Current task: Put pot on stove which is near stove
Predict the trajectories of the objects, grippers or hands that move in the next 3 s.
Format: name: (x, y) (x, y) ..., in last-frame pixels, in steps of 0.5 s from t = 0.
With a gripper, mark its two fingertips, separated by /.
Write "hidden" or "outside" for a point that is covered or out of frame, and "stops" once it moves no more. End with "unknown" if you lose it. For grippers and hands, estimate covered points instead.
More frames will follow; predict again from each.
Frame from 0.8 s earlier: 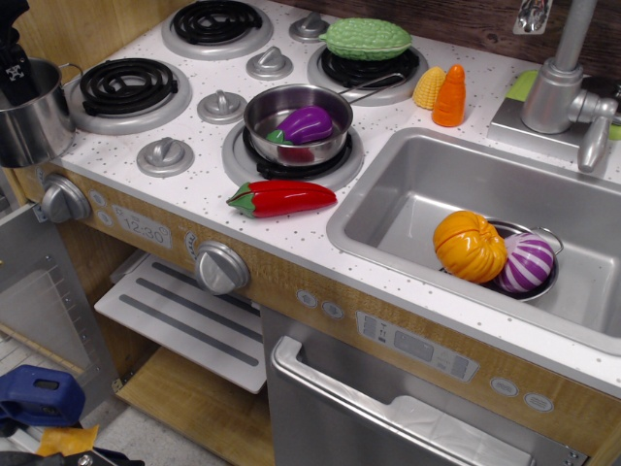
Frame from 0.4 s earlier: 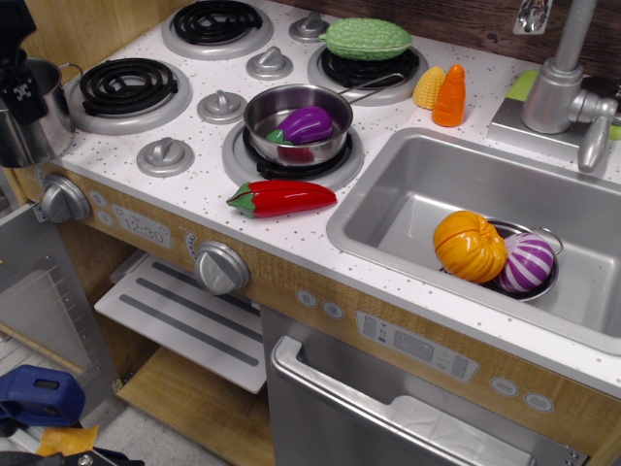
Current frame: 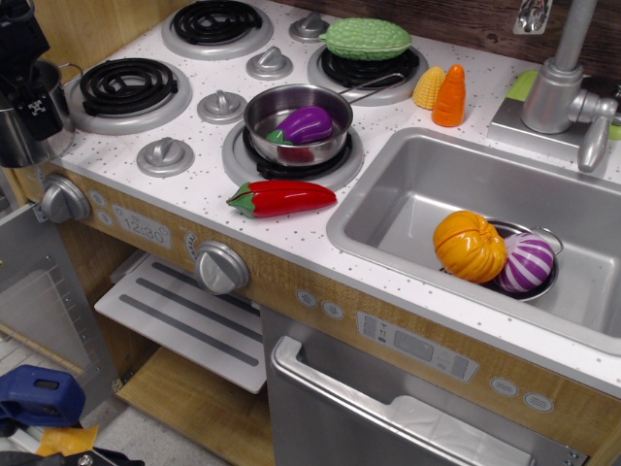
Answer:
steel pot with two handles: (23, 113) (23, 113) (23, 111) (36, 83) (51, 65) (65, 55) (80, 44)
black robot gripper: (49, 135)/(14, 99) (49, 135)/(25, 108) (45, 133)/(34, 120) (62, 108)/(56, 102) (80, 90)/(73, 84) (93, 78)/(87, 72) (107, 65)/(100, 59)

